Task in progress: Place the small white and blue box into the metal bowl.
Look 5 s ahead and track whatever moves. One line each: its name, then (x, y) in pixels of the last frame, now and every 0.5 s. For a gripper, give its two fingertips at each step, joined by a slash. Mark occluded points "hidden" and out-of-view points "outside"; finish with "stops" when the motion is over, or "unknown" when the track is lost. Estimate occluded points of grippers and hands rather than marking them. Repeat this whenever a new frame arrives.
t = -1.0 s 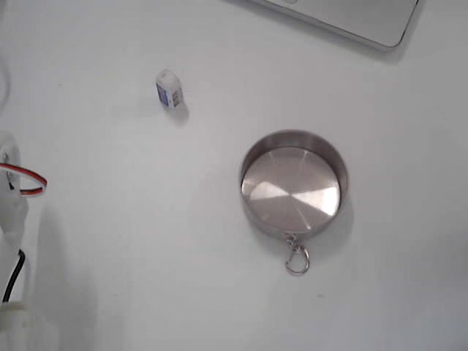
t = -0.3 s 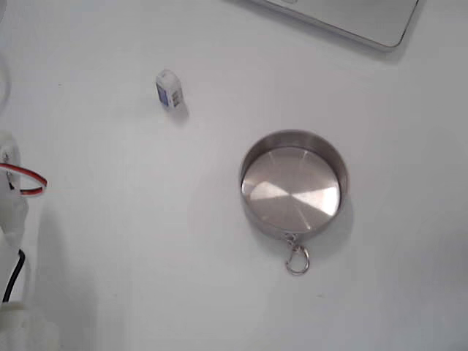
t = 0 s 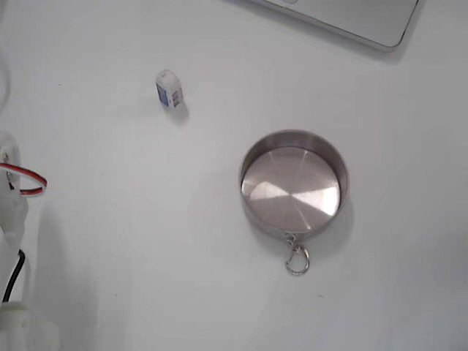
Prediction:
white robot gripper: outside outside outside outside outside outside (77, 78)/(86, 83) (141, 64)/(149, 67) (147, 103)/(154, 107) (135, 115)/(179, 127) (137, 94)/(193, 109)

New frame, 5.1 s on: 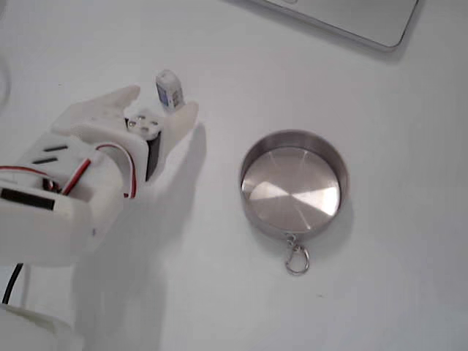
small white and blue box: (169, 89) (169, 89) (169, 89) (199, 101) (229, 114) (255, 135) (272, 186) (305, 211) stops
white robot gripper: (138, 88)/(195, 104) (148, 74)/(204, 88) (161, 72)/(209, 87) (197, 82)/(233, 99) (233, 93)/(258, 110) (266, 105)/(283, 124) (268, 112)/(293, 134) (218, 77)/(237, 95) outside outside outside

